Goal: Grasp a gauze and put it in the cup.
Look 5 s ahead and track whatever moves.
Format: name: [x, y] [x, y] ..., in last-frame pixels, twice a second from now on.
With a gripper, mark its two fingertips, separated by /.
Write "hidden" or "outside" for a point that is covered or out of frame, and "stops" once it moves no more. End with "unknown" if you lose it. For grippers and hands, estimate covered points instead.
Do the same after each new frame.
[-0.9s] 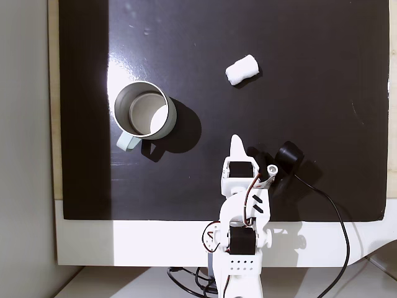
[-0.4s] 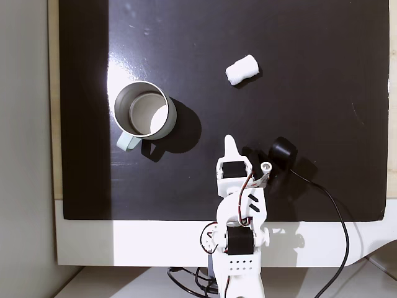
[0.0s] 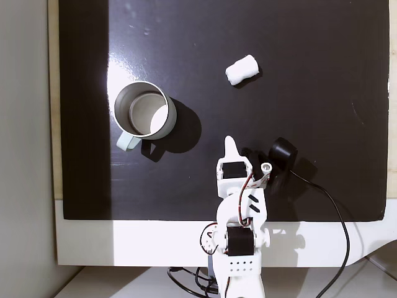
gripper: [231, 137]/[231, 137] [237, 124]/[237, 124] [251, 101]/[251, 82] [253, 93]/[248, 59] [240, 85]/[233, 55] [235, 90]/[229, 67] [236, 89]/[235, 85] [239, 78]/[239, 74] [219, 81]/[217, 76] [158, 109]/[155, 105] [133, 128]/[130, 125]

